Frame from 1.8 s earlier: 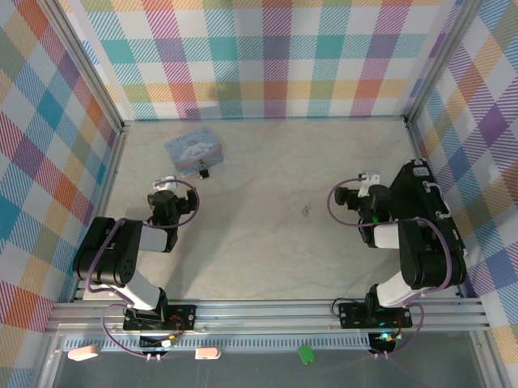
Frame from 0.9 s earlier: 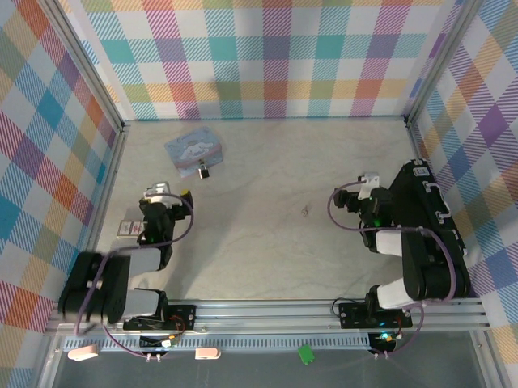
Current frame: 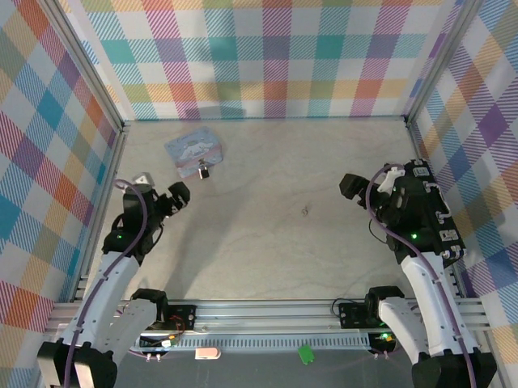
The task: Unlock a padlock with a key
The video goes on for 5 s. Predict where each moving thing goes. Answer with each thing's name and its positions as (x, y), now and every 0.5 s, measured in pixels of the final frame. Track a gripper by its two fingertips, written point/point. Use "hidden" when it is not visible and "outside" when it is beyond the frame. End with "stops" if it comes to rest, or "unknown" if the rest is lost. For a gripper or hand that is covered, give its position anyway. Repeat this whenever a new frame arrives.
small silver key: (305, 211) (305, 211) (305, 211) hidden hidden hidden hidden hidden (251, 213) (241, 215) (230, 217)
robot's left gripper: (154, 197)/(180, 185) (199, 208)/(224, 208) (203, 209)/(228, 210) (203, 208)/(228, 210) (202, 208)/(228, 210) (201, 207)/(227, 209) (203, 207)/(228, 208) (213, 200)/(231, 196) (220, 204)/(229, 197) (220, 208)/(228, 201) (221, 208)/(226, 203)
robot's right gripper: (349, 176)/(374, 184) (316, 199)/(338, 205) (310, 211)/(319, 214) (306, 211)/(310, 212) (306, 212)/(309, 213) (305, 210)/(305, 210) (291, 209)/(291, 209) (268, 212)/(268, 212) (251, 212)/(251, 212) (239, 218)/(239, 218) (234, 219)/(235, 219)

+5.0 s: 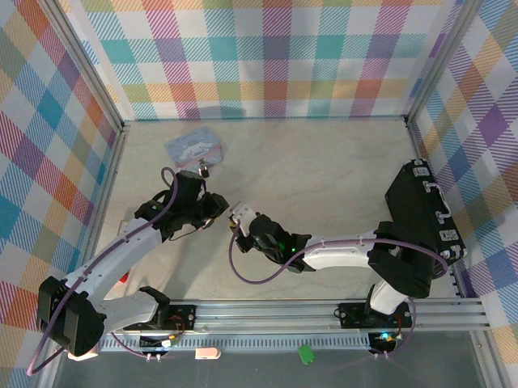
small silver key: (230, 217) (229, 217) (228, 216) (227, 215) (224, 211) (229, 203) (239, 201) (247, 202) (250, 203) stops
robot's left gripper: (221, 208)/(226, 203) (222, 208)/(226, 204) (225, 209)/(227, 207) (225, 208)/(225, 208) (223, 201)/(223, 201) (222, 193)/(222, 193) (234, 191)/(234, 191) (241, 194)/(241, 194) (246, 196)/(246, 196) (248, 197)/(248, 197) (250, 199)/(250, 199)
robot's right gripper: (234, 219)/(235, 219) (234, 219)/(235, 219) (233, 217)/(233, 217) (233, 217)/(234, 216) (234, 214)/(246, 204) (249, 207)/(262, 202) (254, 207)/(261, 203) (258, 200)/(263, 196) (258, 203)/(261, 198) (256, 206)/(258, 202) (255, 207)/(256, 204)

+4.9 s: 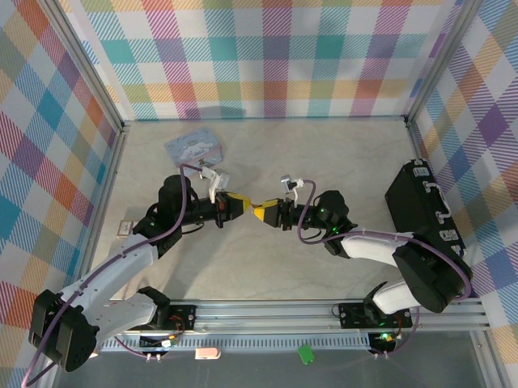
small silver key: (253, 205) (253, 206) (256, 206) (271, 207) (289, 214) (293, 217) (293, 220) stops
robot's left gripper: (250, 199)/(250, 199) (251, 199)/(251, 199) (247, 195)/(252, 200) (208, 185)/(227, 188) (186, 176)/(209, 171) (193, 171)/(211, 167) (194, 173)/(209, 169) (199, 168)/(210, 164) (203, 170)/(212, 166) (200, 168)/(207, 163) (201, 166)/(205, 163)
robot's right gripper: (255, 207)/(256, 204) (256, 207)/(256, 206) (259, 204)/(259, 204) (277, 207)/(277, 207) (294, 213)/(294, 213) (298, 219)/(299, 219) (298, 222)/(298, 221) stops

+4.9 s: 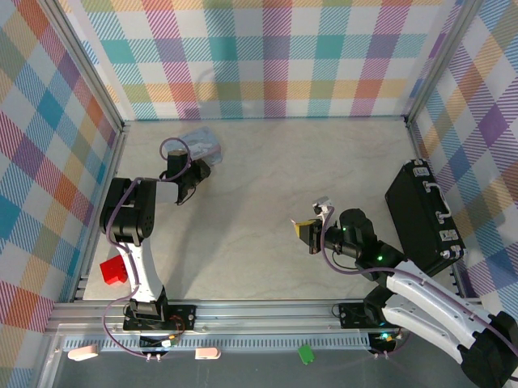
small silver key: (294, 223) (293, 224) (286, 227) (275, 231) (265, 232) (256, 231) (254, 231) (254, 228) stops
small black padlock: hidden (206, 176) (212, 188) (222, 207) (230, 216) (237, 218) (241, 218) stops
translucent blue plastic box: (193, 151) (194, 153) (203, 165) (218, 184) (228, 192) (234, 194) (237, 194) stops
robot's left gripper: (201, 166)/(205, 163) (202, 167)/(204, 166) (210, 181)/(211, 180) (223, 206)/(224, 205) (232, 213)/(233, 213) (238, 213)/(239, 212) (240, 213)/(241, 213) stops
robot's right gripper: (298, 223)/(299, 223) (298, 223)/(298, 223) (292, 227)/(292, 227) (279, 233)/(279, 233) (266, 236)/(266, 236) (258, 231)/(258, 231) (256, 232)/(256, 232) (258, 227)/(258, 228) stops

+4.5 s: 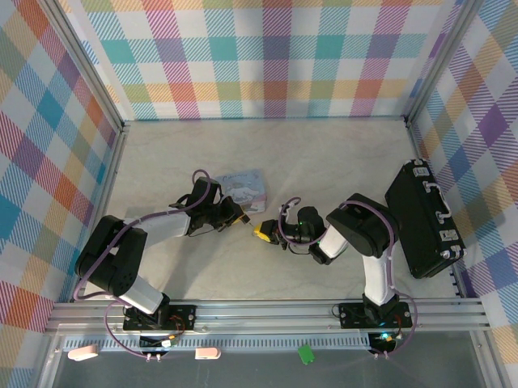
small silver key: (253, 226) (253, 226) (253, 226) (254, 225) (255, 225) (256, 224) (256, 223) (257, 222) (258, 220) (260, 220) (262, 221)
robot's right gripper: (256, 227)/(256, 227) (256, 227)/(256, 227) (257, 226)/(257, 226) (257, 224)/(258, 224) (258, 223)/(259, 223) (259, 222)/(259, 222) (259, 221)/(259, 222) (260, 220)/(260, 220) (261, 218)/(261, 219) (263, 214)/(263, 214) (266, 219)/(266, 220)

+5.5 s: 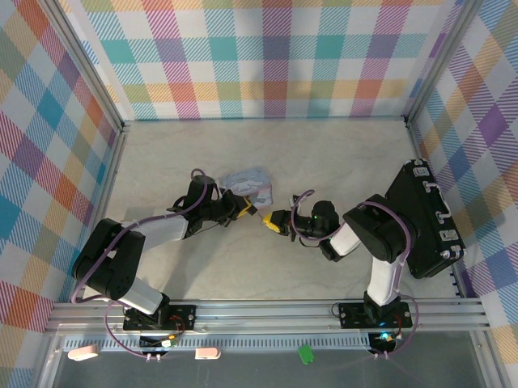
small silver key: (262, 217) (261, 217) (261, 216) (260, 215) (260, 214) (259, 213) (258, 211) stops
small black padlock: (250, 209) (250, 208) (250, 207) (250, 206) (249, 206) (249, 205) (248, 203) (249, 202) (249, 201) (250, 200) (252, 197)
robot's right gripper: (266, 215)/(266, 215) (265, 215)/(265, 215) (264, 214)/(264, 214) (264, 212)/(264, 213) (265, 211)/(265, 212) (263, 212)/(263, 212) (261, 209)/(261, 209) (263, 206)/(263, 206) stops

